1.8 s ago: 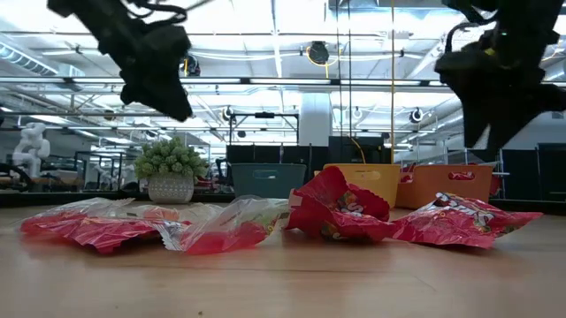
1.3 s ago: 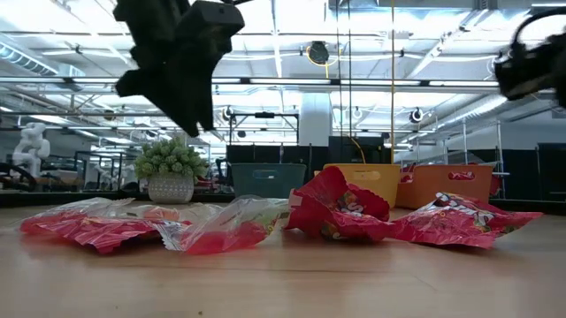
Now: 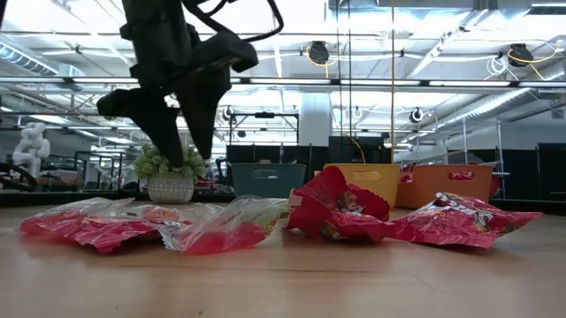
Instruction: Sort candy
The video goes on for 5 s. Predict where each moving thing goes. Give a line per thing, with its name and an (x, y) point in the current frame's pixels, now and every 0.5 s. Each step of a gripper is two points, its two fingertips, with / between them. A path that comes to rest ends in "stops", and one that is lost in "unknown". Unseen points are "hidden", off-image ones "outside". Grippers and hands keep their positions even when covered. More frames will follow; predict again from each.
clear-wrapped pink candy: (157, 214) (157, 214) (154, 211) (212, 176) (264, 142) (271, 150) (266, 175) hidden hidden hidden hidden
robot's left gripper: (178, 169)/(204, 162) (165, 192)/(197, 185) (140, 240)/(172, 240) (180, 208)/(182, 208) (278, 142)/(279, 142) (272, 140)/(274, 139) (270, 149)/(278, 146) (264, 135)/(272, 133) (251, 119)/(264, 112) (162, 115)/(172, 103) (68, 168)/(49, 166)

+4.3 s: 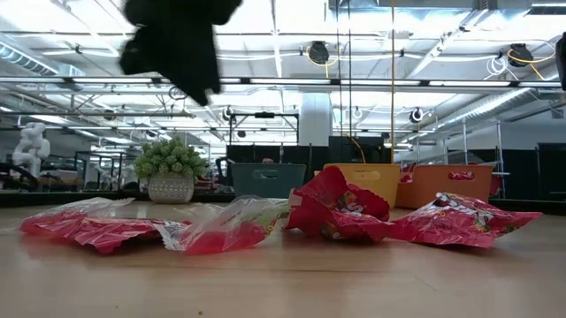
clear-wrapped red candy: (67, 218) (67, 218) (64, 219) (71, 190) (195, 122) (254, 144) (268, 168) hidden hidden hidden hidden
robot's left gripper: (212, 108)/(224, 97) (83, 128)/(70, 122) (67, 220)/(46, 223) (48, 212)/(48, 212) (203, 118)/(203, 118) (251, 141)/(251, 141) (268, 149)/(271, 148) (262, 146)/(267, 146) (256, 118)/(263, 116) (199, 112)/(204, 104) (171, 117)/(171, 111)
robot's right gripper: outside outside outside outside outside outside (557, 182)/outside (537, 184)/outside (541, 185)/outside (474, 129)/(464, 149) (473, 237)/(440, 234)

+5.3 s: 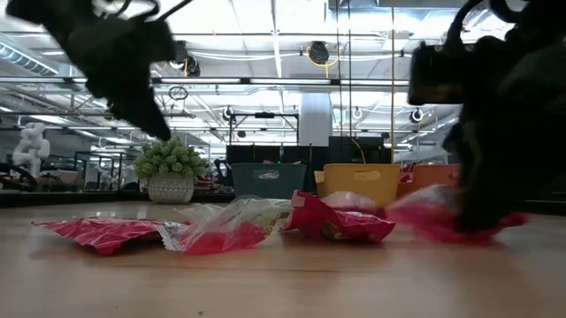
red Skittles packet: (449, 215) (412, 107) (425, 145) hidden hidden hidden hidden hidden hidden hidden hidden
red Skittles packet: (347, 208) (350, 214) (350, 214) (350, 214) (350, 214) (350, 214) (350, 214) (350, 214) (360, 188) (378, 145) (395, 103)
robot's left gripper: (171, 139)/(171, 134) (147, 149)/(143, 144) (140, 148)/(134, 145) (139, 147)/(133, 143) (142, 145)/(136, 141) stops
robot's right gripper: (477, 248)/(468, 243) (418, 115)/(419, 115) (426, 135)/(440, 136) (411, 135)/(442, 139) (413, 134)/(444, 139) (413, 101)/(440, 113) (393, 79)/(415, 98) (337, 79)/(347, 104) (352, 229)/(357, 230) (348, 182)/(349, 183) (373, 83)/(373, 83)

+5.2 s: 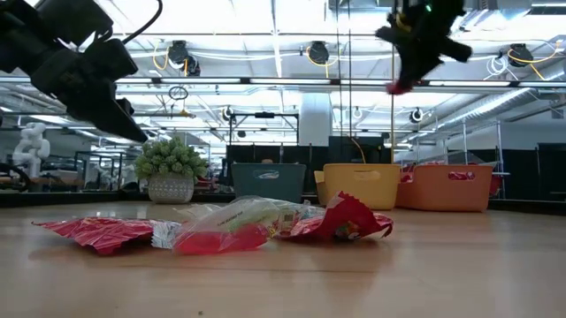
clear-wrapped teal candy: (303, 213) (303, 213) (303, 213) (303, 213) (303, 213) (303, 213) (303, 213) (299, 211) (271, 174) (246, 131) (272, 152)
robot's left gripper: (145, 141)/(139, 138) (153, 132)/(148, 127) (159, 124)/(156, 117) (157, 126)/(158, 115) (162, 122)/(165, 109) (172, 109)/(173, 98) (161, 132)/(165, 115) (160, 132)/(164, 116) (160, 133)/(163, 116) (159, 133)/(163, 116) (156, 136)/(159, 118)
robot's right gripper: (399, 91)/(399, 91) (416, 141)/(422, 141) (416, 148)/(433, 147) (417, 151)/(435, 150) (428, 125)/(450, 130) (423, 106)/(447, 119) (405, 125)/(429, 139) (304, 151)/(311, 159) (279, 227)/(282, 226) (248, 128)/(248, 128) (278, 147)/(283, 150)

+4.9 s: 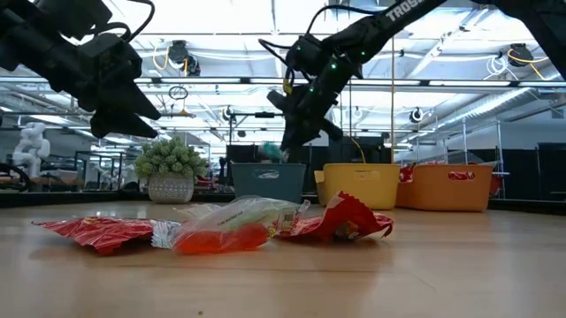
clear-wrapped orange candy: (212, 216) (212, 216) (212, 216) (210, 216) (207, 216) (249, 137) (272, 141) hidden hidden hidden hidden
clear-wrapped green candy: (258, 216) (258, 216) (258, 216) (258, 216) (258, 216) (258, 216) (258, 216) (258, 216) (258, 216) (258, 216) (258, 204)
red Skittles packet: (106, 233) (106, 233) (106, 233) (102, 231) (95, 227) (96, 235) stops
robot's right gripper: (280, 150)/(284, 151) (277, 141)/(292, 148) (274, 102)/(287, 113) (260, 148)/(266, 156) (228, 255)/(233, 249) (245, 144)/(246, 144) (268, 126)/(274, 127) (270, 132)/(285, 137) (278, 108)/(291, 119) (297, 103)/(303, 118) (219, 132)/(229, 160)

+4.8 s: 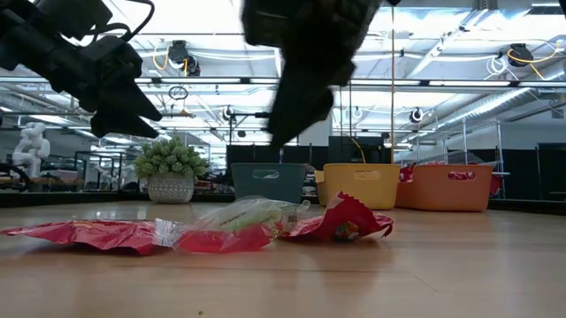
clear-wrapped green candy: (258, 216) (258, 185) (260, 157) (268, 150) (274, 144) hidden hidden hidden hidden hidden hidden
red Skittles packet: (341, 221) (342, 221) (343, 221) (343, 221) (343, 221) (343, 221) (343, 221) (343, 221) (346, 194) (349, 161) (353, 127)
clear-wrapped red candy: (225, 230) (233, 227) (240, 225) stops
robot's right gripper: (275, 130)/(277, 147) (243, 228)/(247, 233) (253, 146)/(253, 147) (253, 117)/(254, 117) (265, 134)/(275, 140) (263, 133)/(281, 142) (297, 136)/(313, 147) (343, 139)/(333, 164) (322, 238)/(312, 239) (372, 234)/(371, 234) (341, 137)/(341, 138)

